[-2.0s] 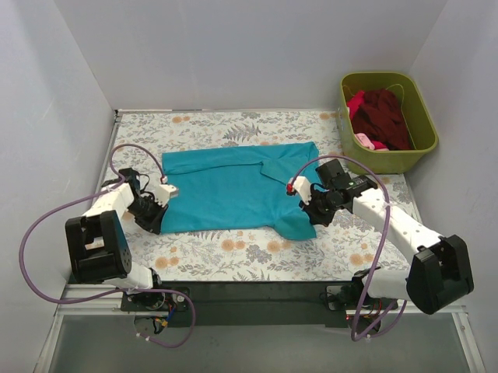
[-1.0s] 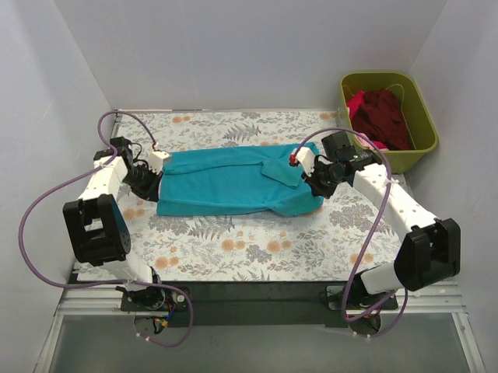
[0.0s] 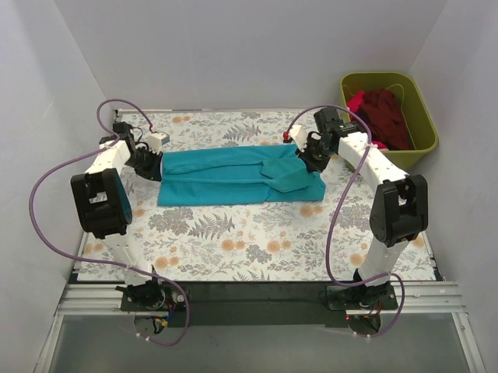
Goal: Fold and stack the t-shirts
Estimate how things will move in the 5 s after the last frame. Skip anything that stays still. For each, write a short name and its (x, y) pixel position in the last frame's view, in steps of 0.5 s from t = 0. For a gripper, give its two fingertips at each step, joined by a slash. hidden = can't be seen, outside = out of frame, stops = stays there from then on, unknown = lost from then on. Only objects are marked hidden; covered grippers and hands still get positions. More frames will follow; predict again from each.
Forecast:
robot's left gripper: (160, 179)/(161, 180) (162, 178)/(163, 178) (162, 177)/(163, 177) (163, 178)/(164, 178) (160, 175)/(166, 177) (160, 189)/(169, 190) (159, 196)/(172, 196) (160, 200)/(173, 199) (159, 202)/(168, 201) (159, 202)/(160, 202) (158, 213)/(164, 213)
robot's right gripper: (309, 170)/(309, 170) (308, 167)/(308, 167) (308, 167)/(308, 167) (306, 164)/(306, 164) (305, 162)/(309, 157) (326, 173)/(332, 168) (319, 190)/(326, 186) (319, 200)/(324, 197) (322, 199)/(322, 199) (326, 196)/(326, 196) (329, 192)/(330, 192)

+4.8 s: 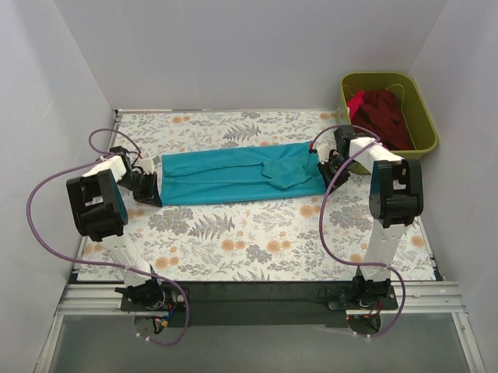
robot's left gripper: (160, 206)/(161, 206) (149, 188)/(157, 189) (189, 169)/(196, 171) (241, 188)/(247, 191) (264, 186)/(270, 191) (263, 188)/(269, 192) (263, 187)/(269, 192) (267, 184)/(274, 187) (282, 191)/(289, 196) (278, 176)/(286, 180) (265, 167)/(273, 170)
robot's right gripper: (329, 193)/(329, 193) (329, 187)/(333, 185) (303, 179)/(307, 176) (309, 174)/(315, 171) (309, 179)/(313, 177) (305, 168)/(305, 168) (293, 163)/(293, 163) (299, 160)/(299, 160) (295, 162)/(295, 162) (294, 161)/(297, 162) (300, 156)/(306, 157)

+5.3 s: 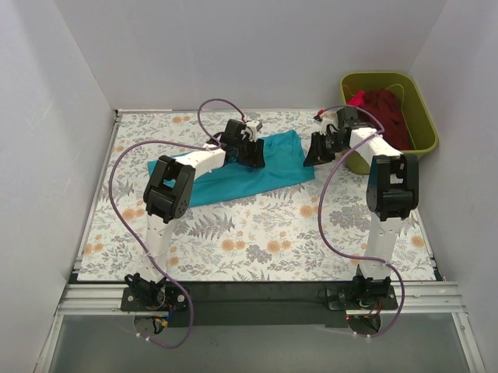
teal t-shirt: (234, 171) (234, 172) (236, 167) (241, 177) (247, 187) (263, 185) (264, 185) (264, 186) (264, 184) stops
robot's left gripper: (255, 162)/(264, 164) (211, 150)/(220, 151) (191, 182)/(198, 187) (195, 202)/(200, 207) (243, 232)/(246, 238) (257, 180)/(263, 185) (246, 198)/(251, 203) (269, 236)/(272, 244) (274, 259)/(276, 268) (278, 251)/(277, 264) (283, 232)/(285, 239)
robot's right gripper: (303, 165)/(306, 165) (297, 163)/(299, 163) (301, 143)/(304, 143) (297, 123)/(305, 119) (312, 141)/(320, 138) (306, 157)/(310, 155) (298, 161)/(301, 160) (298, 161)/(301, 159) (296, 158)/(299, 157) (289, 150)/(293, 148) (286, 149)/(290, 147)

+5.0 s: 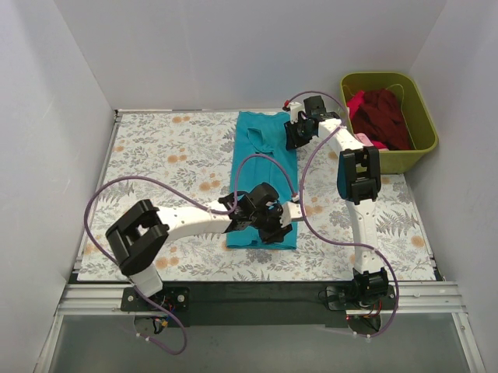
robot's left gripper: (282, 233)/(283, 241) (290, 236)/(291, 242) (293, 244)/(295, 254) (293, 254)/(294, 265) (255, 188)/(260, 193) (243, 178)/(249, 179) (244, 172)/(249, 172) (231, 134)/(249, 144) (228, 176)/(239, 197) (233, 251)/(234, 270) (236, 246)/(237, 262)
robot's right gripper: (286, 149)/(290, 147) (286, 148)/(290, 147) (286, 148)/(290, 147) (284, 150)/(288, 148) (285, 132)/(289, 130) (286, 157)/(288, 156) (283, 152)/(287, 151) (290, 113)/(307, 98) (294, 188)/(302, 163) (301, 245)/(300, 232) (297, 244)/(295, 232)

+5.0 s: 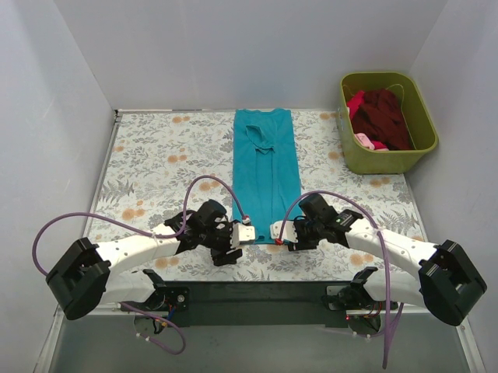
teal t-shirt: (267, 178) (267, 178) (267, 178) (267, 178) (267, 178) (268, 179) (266, 184) (268, 178) (268, 171) (268, 165) (268, 161)
robot's left gripper: (236, 246)/(237, 262) (236, 247)/(237, 262) (237, 247)/(238, 258) (243, 238)/(244, 249) (245, 239)/(246, 248) (247, 240)/(247, 241) (246, 248)/(246, 249) (245, 223)/(245, 224) (244, 187)/(245, 188) (243, 169)/(244, 170) (242, 163)/(242, 165)
robot's right gripper: (297, 244)/(295, 232) (295, 244)/(293, 236) (292, 239)/(292, 239) (293, 239)/(293, 239) (293, 239)/(293, 239) (296, 241)/(296, 241) (299, 243)/(299, 243) (299, 212)/(299, 212) (295, 176)/(295, 176) (294, 158)/(294, 158) (291, 156)/(291, 156)

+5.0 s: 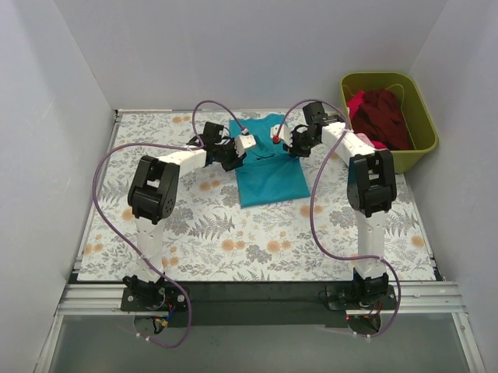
teal t-shirt: (268, 161) (268, 161) (268, 161) (269, 157) (269, 155) (269, 155) (269, 155) (262, 160) (261, 168) stops
robot's left gripper: (241, 162)/(242, 166) (229, 142)/(239, 153) (249, 173)/(255, 176) (244, 171)/(252, 172) (236, 164)/(245, 171) (233, 185)/(238, 195) (237, 190)/(241, 199) (234, 201)/(234, 202) (231, 199)/(240, 212) (255, 212)/(265, 209) (248, 222)/(257, 214)
robot's right gripper: (291, 156)/(291, 155) (295, 143)/(299, 135) (290, 176)/(291, 174) (292, 184)/(293, 183) (294, 176)/(296, 173) (299, 190)/(301, 184) (299, 197)/(301, 192) (299, 198)/(299, 196) (288, 206)/(293, 194) (265, 208)/(269, 206) (273, 213)/(277, 215)

